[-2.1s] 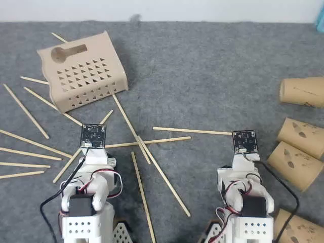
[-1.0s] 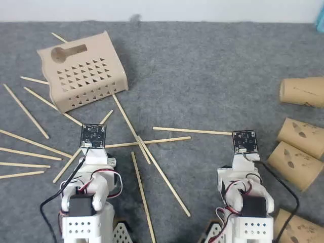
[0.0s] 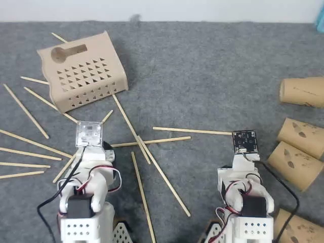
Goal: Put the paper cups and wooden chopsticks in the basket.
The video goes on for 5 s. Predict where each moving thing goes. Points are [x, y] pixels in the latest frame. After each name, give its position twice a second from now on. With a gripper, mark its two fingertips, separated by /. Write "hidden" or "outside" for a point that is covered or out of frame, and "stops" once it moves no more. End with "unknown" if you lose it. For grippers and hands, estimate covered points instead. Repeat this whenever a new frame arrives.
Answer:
beige plastic basket: [84, 72] [84, 72] [84, 72] [88, 70] [93, 68] [98, 65] [107, 57] [118, 47] [123, 47] [121, 62] [119, 76]
wooden chopstick: [56, 85] [56, 85] [56, 85] [56, 85] [55, 85] [55, 85] [56, 85] [56, 85] [59, 81] [67, 70] [74, 60]
wooden chopstick: [79, 51] [79, 51] [79, 51] [80, 50] [81, 49] [81, 48] [81, 49] [80, 51] [78, 52] [75, 53] [72, 54]
left gripper: [98, 140]/[104, 141] [71, 123]/[88, 121] [50, 98]/[64, 91] [56, 86]/[69, 77] [67, 79]/[82, 67] [79, 72]/[95, 58] [94, 66]/[108, 54] [111, 60]/[121, 51] [116, 63]/[127, 57] [103, 78]/[122, 74] [91, 94]/[116, 92]
right gripper: [236, 166]/[232, 166] [241, 166]/[237, 166] [241, 166]/[237, 166] [241, 166]/[237, 166] [241, 166]/[237, 166] [241, 166]/[237, 166] [242, 166]/[238, 166] stops

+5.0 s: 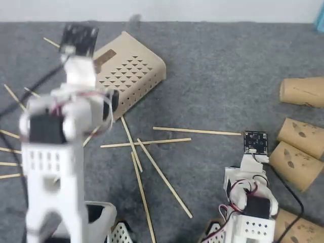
beige plastic basket: [119, 76] [119, 76] [119, 76] [119, 76] [119, 74] [123, 65] [128, 55] [116, 54] [119, 62] [124, 60] [134, 55]
left gripper: [91, 94]/[116, 92] [100, 119]/[137, 119] [105, 125]/[143, 125] [107, 117]/[141, 118] [107, 103]/[141, 103] [116, 91]/[142, 91] [126, 77]/[142, 77] [132, 63]/[141, 62] [131, 61]/[141, 60] [143, 60]/[152, 60] [144, 51]/[194, 42]

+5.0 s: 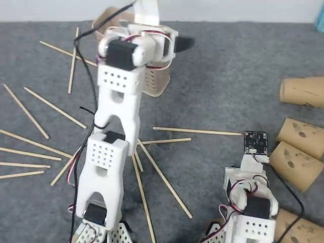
beige plastic basket: [134, 55] [134, 55] [133, 56] [146, 59] [158, 65] [166, 68] [168, 70] [171, 72] stops
left gripper: [144, 51]/[194, 42] [147, 46]/[176, 58] [149, 53]/[170, 67] [167, 63]/[174, 66] [171, 64]/[191, 61] [166, 60]/[198, 55] [164, 64]/[184, 62] [163, 68]/[170, 70] [156, 66]/[164, 66] [136, 57]/[158, 57] [116, 58]/[139, 56]

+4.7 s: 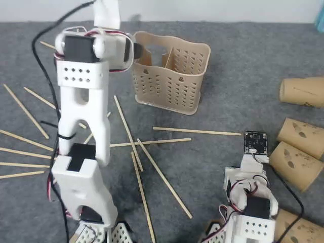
beige plastic basket: [171, 73] [169, 75] [169, 76] [168, 78] [165, 80] stops
left gripper: [111, 55]/[142, 51] [118, 60]/[136, 59] [123, 66]/[132, 67] [124, 70]/[131, 69] [118, 68]/[129, 67] [53, 85]/[74, 77] [53, 94]/[71, 88] [55, 105]/[72, 100] [68, 130]/[84, 125] [78, 151]/[93, 148] [81, 156]/[96, 153]
right gripper: [245, 167]/[240, 166] [245, 167]/[240, 166] [245, 167]/[240, 166] [245, 167]/[240, 166] [245, 167]/[240, 166] [245, 167]/[240, 166] [245, 167]/[241, 166] [249, 165]/[245, 164] [266, 166]/[261, 164] [288, 180]/[283, 178] outside

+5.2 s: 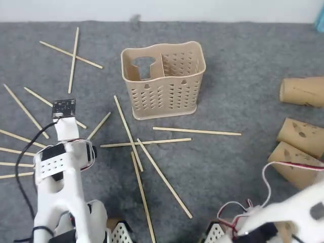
brown paper cup: [296, 166] [296, 166] [295, 164] [290, 156] [276, 137] [268, 125] [268, 123] [267, 120] [267, 119] [266, 120] [267, 104]
brown paper cup: [304, 138] [304, 138] [304, 137] [304, 134] [303, 131] [302, 131] [302, 132] stops
right gripper: outside [323, 189]/[316, 181] [317, 183]/[311, 181] [308, 172]/[303, 173] [290, 147]/[286, 147] [278, 129]/[274, 128] [280, 125]/[276, 124] [282, 121]/[278, 120] [281, 121]/[277, 120] [281, 122]/[277, 121] [285, 109]/[281, 108]

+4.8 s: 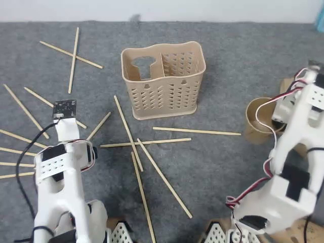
brown paper cup: [264, 120] [271, 79] [218, 45] [196, 54] [187, 58] [187, 57] [186, 57] [182, 56] [181, 61] [181, 65] [181, 64]
right gripper: [282, 124]/[277, 123] [291, 87]/[286, 86] [241, 56]/[236, 56] [216, 61]/[211, 61] [210, 62]/[203, 63] [217, 64]/[206, 64] [215, 85]/[201, 87] [203, 79]/[190, 81] [199, 67]/[187, 68] [204, 60]/[194, 61] [203, 62]/[196, 62]

